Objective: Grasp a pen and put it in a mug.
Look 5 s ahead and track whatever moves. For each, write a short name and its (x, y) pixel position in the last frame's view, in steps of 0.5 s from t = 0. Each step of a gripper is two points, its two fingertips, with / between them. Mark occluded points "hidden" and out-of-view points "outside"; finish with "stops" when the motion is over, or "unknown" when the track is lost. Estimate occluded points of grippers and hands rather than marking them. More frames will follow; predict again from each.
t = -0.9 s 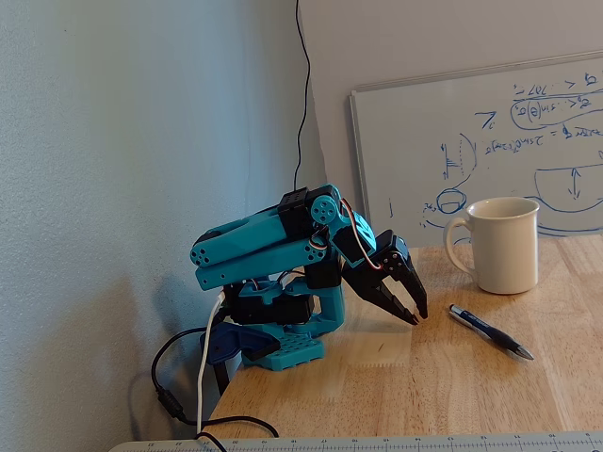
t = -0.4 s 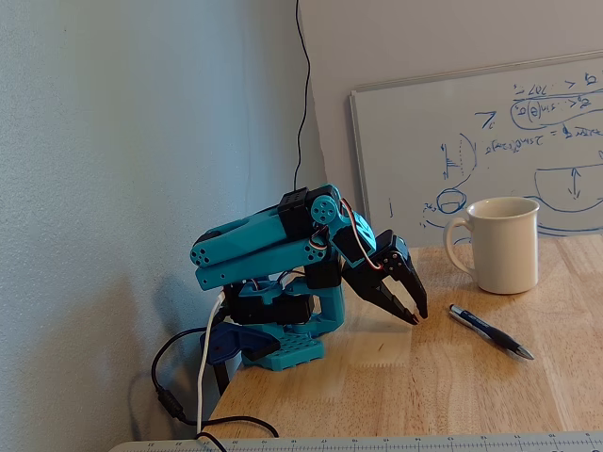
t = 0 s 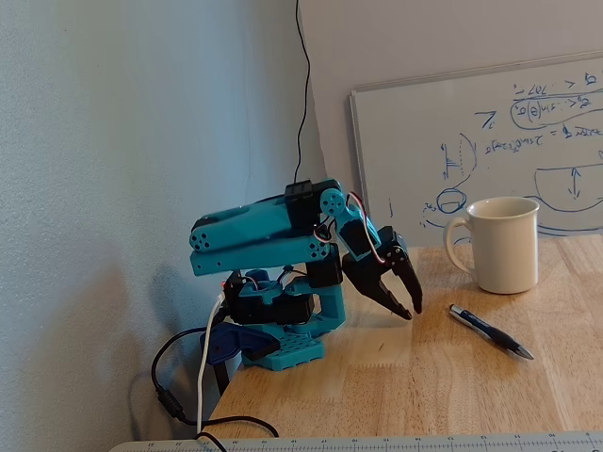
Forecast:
blue and black pen: (491, 332) (491, 332) (491, 332) (491, 332) (491, 332) (497, 323) (527, 277) (534, 217) (523, 163) (503, 178) (496, 194)
gripper: (413, 319)/(418, 316) (421, 294)/(428, 289) (449, 297)/(472, 284) (471, 333)/(495, 321) (474, 336)/(498, 325) (474, 335)/(483, 331) (507, 303)/(512, 299) (552, 225)/(556, 219) (522, 135)/(526, 134) (508, 162)/(512, 162) (494, 184)/(498, 184)

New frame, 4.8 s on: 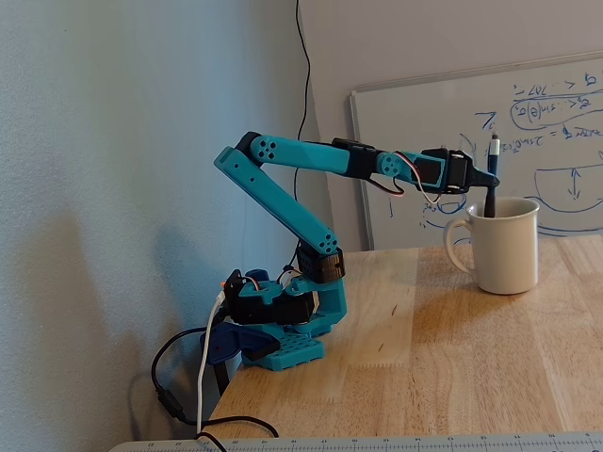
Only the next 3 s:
blue and black pen: (492, 187) (502, 203) (511, 219) (515, 225) stops
gripper: (494, 182)/(498, 182) (494, 184)/(510, 184) (483, 202)/(499, 194) (468, 254)/(476, 245) (438, 301)/(447, 293) (422, 314)/(431, 307) (420, 324)/(430, 317)

